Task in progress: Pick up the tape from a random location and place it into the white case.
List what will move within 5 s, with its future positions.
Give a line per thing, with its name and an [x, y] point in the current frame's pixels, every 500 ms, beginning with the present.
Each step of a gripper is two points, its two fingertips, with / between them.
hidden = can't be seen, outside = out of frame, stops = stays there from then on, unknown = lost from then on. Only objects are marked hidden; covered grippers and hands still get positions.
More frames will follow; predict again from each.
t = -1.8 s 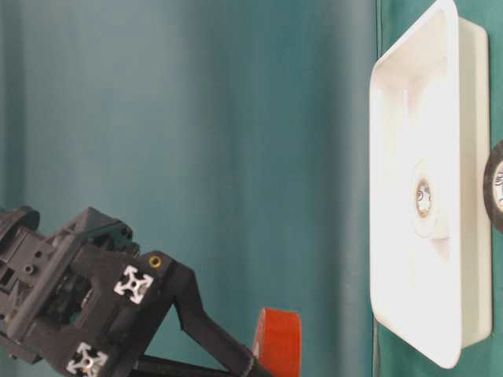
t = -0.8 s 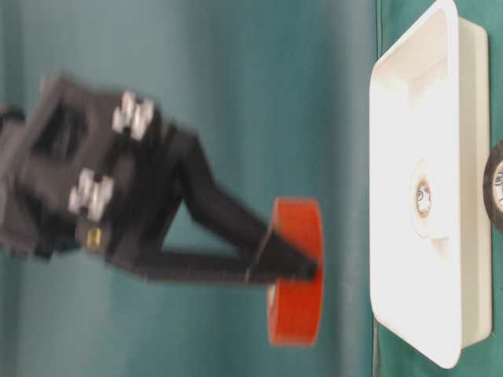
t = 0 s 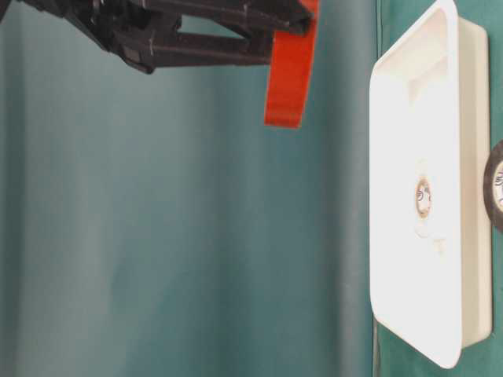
red tape roll: [294, 61] [279, 84] [265, 103] [264, 103] [266, 101] [266, 102] [266, 103] [366, 107] [420, 107] [429, 104] [435, 102]
right gripper: [311, 24]/[305, 33] [293, 64]/[288, 66] [277, 100]/[273, 96] [275, 106]/[271, 103] [277, 107]/[273, 104] [277, 107]/[273, 104] [277, 109]/[273, 106] [384, 113]/[379, 109] [441, 114]/[435, 110] [450, 113]/[443, 109] [432, 112]/[425, 107]

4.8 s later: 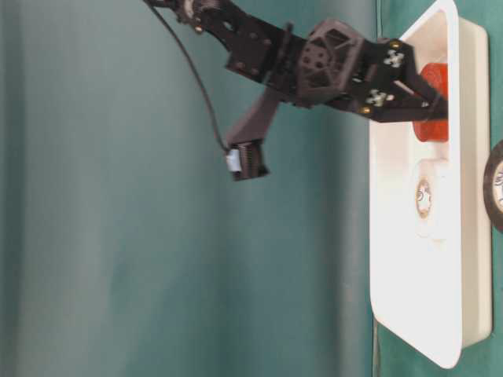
right gripper: [456, 112]/[448, 108] [383, 111]/[377, 107] [310, 109]/[306, 106] [265, 95]/[267, 84] [240, 72]/[253, 47] outside outside outside outside outside outside

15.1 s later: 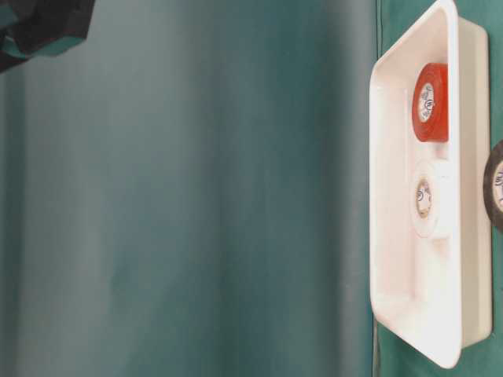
blue tape roll: hidden [176, 4] [209, 230] [230, 370] [233, 375] [230, 344] [227, 315] [226, 301] [225, 287] [272, 286] [349, 295]
left gripper: outside outside outside outside outside [231, 317]/[231, 330] [231, 311]/[231, 322] [231, 300]/[232, 310] [231, 289]/[232, 298] [278, 289]/[280, 298] [356, 297]/[356, 306]

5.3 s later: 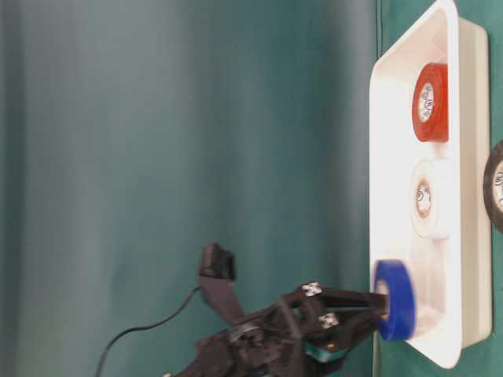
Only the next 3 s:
blue tape roll: [395, 300] [406, 293] [421, 288] [436, 280] stops
left gripper: [402, 302]/[402, 310] [415, 296]/[415, 304] [417, 291]/[410, 306] [381, 280]/[367, 306] [301, 272]/[296, 299] [282, 273]/[278, 292] [272, 274]/[272, 285]

